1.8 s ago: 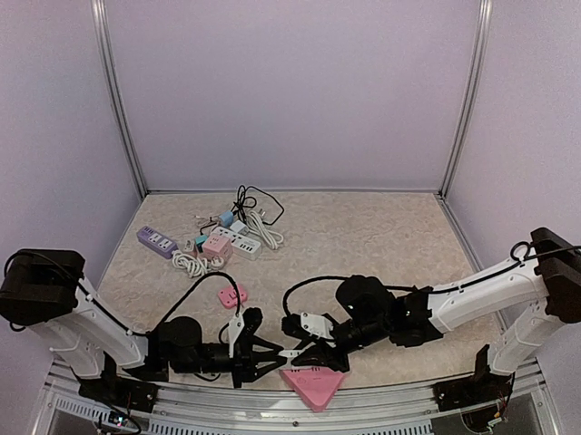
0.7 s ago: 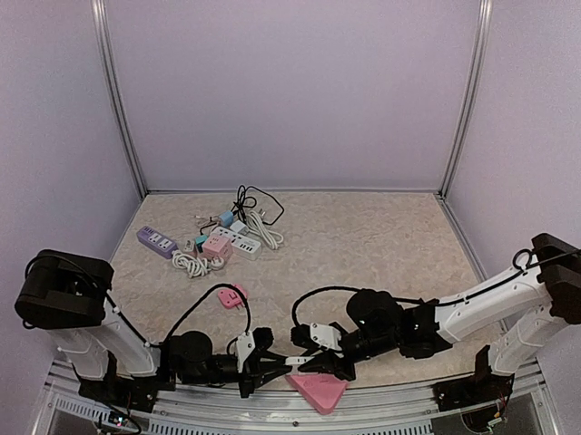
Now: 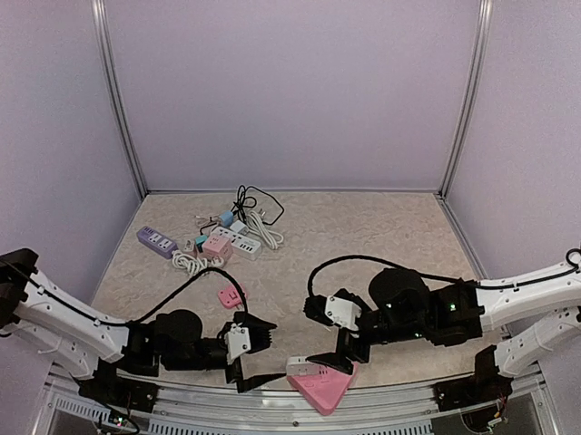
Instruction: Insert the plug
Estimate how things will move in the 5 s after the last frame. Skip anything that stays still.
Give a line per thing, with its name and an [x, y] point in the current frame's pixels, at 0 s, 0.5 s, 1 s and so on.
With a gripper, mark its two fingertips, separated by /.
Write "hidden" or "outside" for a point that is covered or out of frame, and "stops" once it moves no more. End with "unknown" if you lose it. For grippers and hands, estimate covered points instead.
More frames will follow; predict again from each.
flat pink plug adapter: [232, 296] [232, 296] [232, 296] hidden hidden [185, 199] [189, 207] [185, 219] [196, 246] [204, 260] [220, 272]
robot's left gripper: [276, 329]/[285, 376] [199, 207]/[222, 246] [122, 230]/[150, 257] [120, 233]/[148, 258] [125, 234]/[153, 259] [152, 197]/[172, 223] [166, 194]/[175, 214] [180, 208]/[181, 211] [186, 239]/[186, 246] [194, 254]/[193, 260] [196, 240]/[193, 276]
robot's right gripper: [309, 358]/[318, 312] [289, 238]/[325, 223] [228, 269]/[264, 256] [222, 305]/[254, 290] [231, 297]/[249, 288] [182, 222]/[212, 207] [171, 220]/[203, 201] [175, 231]/[212, 203] [205, 265]/[226, 228] [200, 278]/[207, 260] [215, 276]/[216, 271]

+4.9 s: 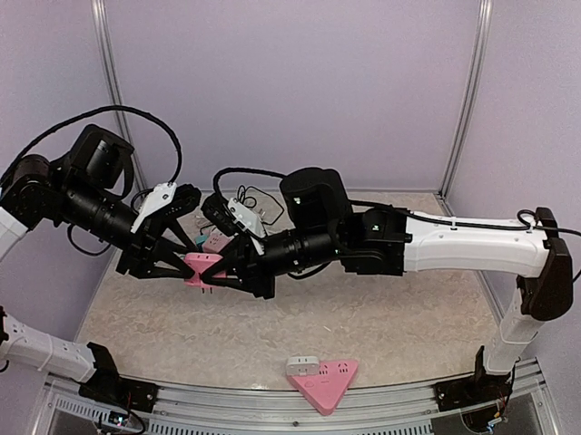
pink triangular power strip: [324, 383] [324, 383] [324, 383] [324, 383] [327, 384] [330, 385] [328, 384] [317, 382] [314, 381] stops
white plug adapter: [303, 366] [303, 366] [303, 366] [303, 366] [306, 366] [309, 366] [309, 364] [298, 361] [292, 360] stops
flat pink plug adapter: [205, 270] [322, 288] [352, 322] [351, 346] [350, 349] [349, 347] [353, 347] [348, 353] [340, 352] [336, 356] [334, 359]
robot's left gripper: [195, 252]/[192, 273] [180, 240]/[189, 285] [286, 283]/[294, 319] [324, 322]/[328, 349] [335, 346]/[336, 368] [326, 343]/[325, 373] [314, 355]/[314, 371] [302, 360]/[301, 366] [300, 346]/[295, 380] [315, 342]/[314, 372] [317, 349]/[318, 367]
robot's right gripper: [205, 274]/[207, 269] [333, 285]/[335, 281] [353, 328]/[354, 324] [352, 353]/[352, 349] [346, 357]/[346, 353] [346, 356]/[346, 351] [354, 352]/[354, 347] [349, 360]/[350, 356] [339, 356]/[339, 352] [336, 362]/[336, 357] [332, 364]/[332, 359]

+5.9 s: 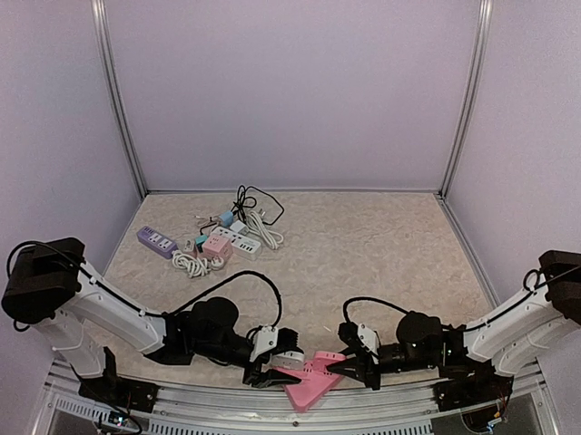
robot's left gripper: [302, 353]/[300, 381] [308, 349]/[306, 381] [324, 347]/[326, 367] [323, 353]/[324, 359] [324, 356]/[324, 363] [323, 358]/[322, 365] [320, 359]/[319, 366] [316, 363]/[311, 391] [314, 359]/[301, 405] [306, 353]/[290, 399] [231, 231]/[235, 281]
robot's right gripper: [328, 367]/[329, 362] [324, 365]/[325, 361] [326, 365]/[327, 361] [327, 367]/[328, 362] [328, 368]/[329, 363] [326, 371]/[327, 367] [322, 370]/[324, 366] [320, 368]/[323, 360] [333, 368]/[343, 346] [340, 353]/[360, 319] [290, 346]/[312, 311]

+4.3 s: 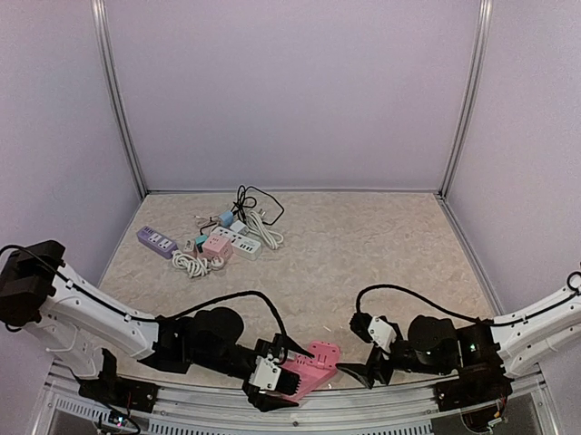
pink triangular power strip: [302, 374] [302, 374] [302, 374] [302, 374] [305, 370] [308, 367] [308, 366] [308, 366] [310, 364] [315, 363] [317, 362]
white plug adapter: hidden [281, 353] [281, 353] [281, 353] hidden hidden hidden hidden hidden [297, 335] [302, 331]
flat pink plug adapter: [323, 355] [322, 355] [322, 355] [323, 356] [328, 357] [332, 357] [332, 357] [332, 358] [336, 355] [340, 353] [342, 353]
robot's left gripper: [312, 357]/[297, 404] [291, 300]/[281, 351] [148, 231]/[161, 273] [118, 254]/[138, 296] [124, 257]/[142, 298] [126, 258]/[144, 299] [127, 259]/[145, 300] [130, 260]/[147, 302] [136, 264]/[151, 304] [207, 309]/[202, 351] [275, 345]/[260, 377]
robot's right gripper: [337, 365]/[353, 331] [319, 336]/[343, 303] [274, 356]/[291, 321] [265, 356]/[278, 326] [272, 347]/[280, 330] [275, 352]/[287, 326] [277, 349]/[290, 324] [282, 350]/[292, 332] [287, 344]/[293, 335] [296, 340]/[301, 333] [307, 345]/[311, 338]

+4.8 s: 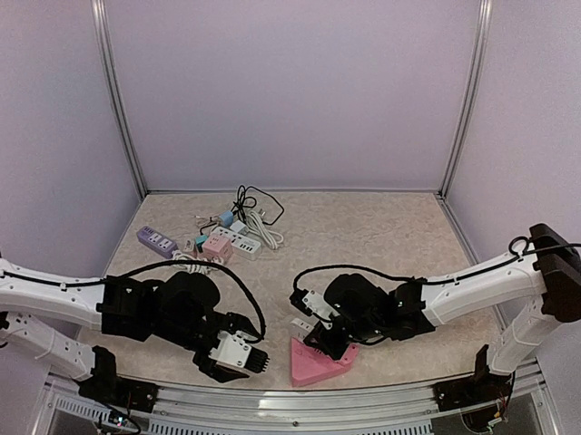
pink triangular power strip: [317, 362] [317, 362] [318, 361] [327, 357] [333, 355] [333, 355] [333, 355] [333, 355] [354, 355] [381, 354] [403, 357]
white plug adapter: [302, 331] [302, 332] [302, 331] [309, 332] [314, 334] [314, 334] [314, 334] [314, 334] [337, 332] [367, 331] [402, 326]
flat pink plug adapter: [342, 353] [342, 353] [342, 353] [347, 341] [350, 332] [350, 329] [350, 329] [350, 329] [373, 331] [403, 334] [429, 352]
robot's left gripper: [261, 339]/[247, 375] [288, 359]/[273, 386] [295, 367]/[283, 386] [309, 367]/[301, 379] [337, 364]/[327, 378] [316, 310]/[298, 354] [126, 186]/[151, 227] [72, 240]/[107, 267] [88, 249]/[121, 272] [91, 247]/[124, 269] [96, 242]/[128, 265]
robot's right gripper: [305, 341]/[310, 335] [303, 345]/[311, 332] [303, 341]/[318, 321] [320, 330]/[335, 309] [348, 314]/[366, 295] [348, 272]/[371, 260] [272, 297]/[297, 279] [256, 347]/[263, 329] [298, 353]/[300, 338] [346, 341]/[346, 327] [384, 330]/[386, 316]

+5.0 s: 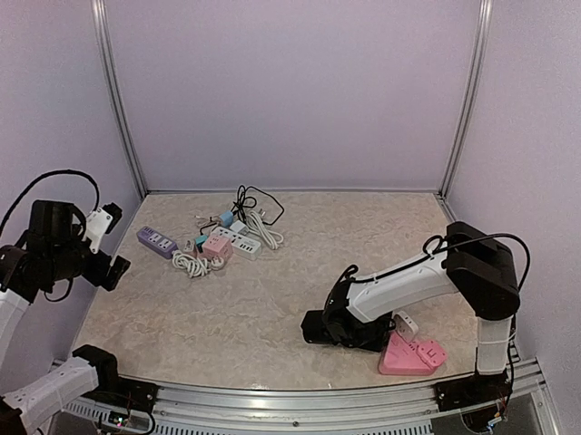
purple power strip: [158, 242] [158, 242] [158, 242] hidden hidden hidden [186, 310] [186, 306] [215, 302] [237, 314] [247, 315]
coiled white cord of purple strip: [197, 264] [197, 264] [197, 264] [197, 264] [198, 267] [221, 340] [231, 350] [237, 351] [274, 328] [302, 327] [320, 315]
robot's left gripper: [97, 242]/[128, 264] [119, 223]/[145, 246] [158, 240]/[165, 264] [175, 252]/[178, 271] [177, 262]/[178, 265] [198, 330]/[198, 335] [209, 269]/[211, 299] [135, 244]/[153, 269] [157, 266]/[171, 292] [189, 280]/[193, 313] [160, 242]/[178, 268]
robot's right gripper: [383, 330]/[386, 316] [321, 311]/[336, 286] [285, 304]/[306, 278] [284, 309]/[305, 284] [285, 313]/[306, 289] [270, 313]/[294, 294] [272, 305]/[302, 287] [206, 362]/[232, 334] [286, 338]/[291, 329] [324, 337]/[325, 318] [293, 310]/[301, 275]

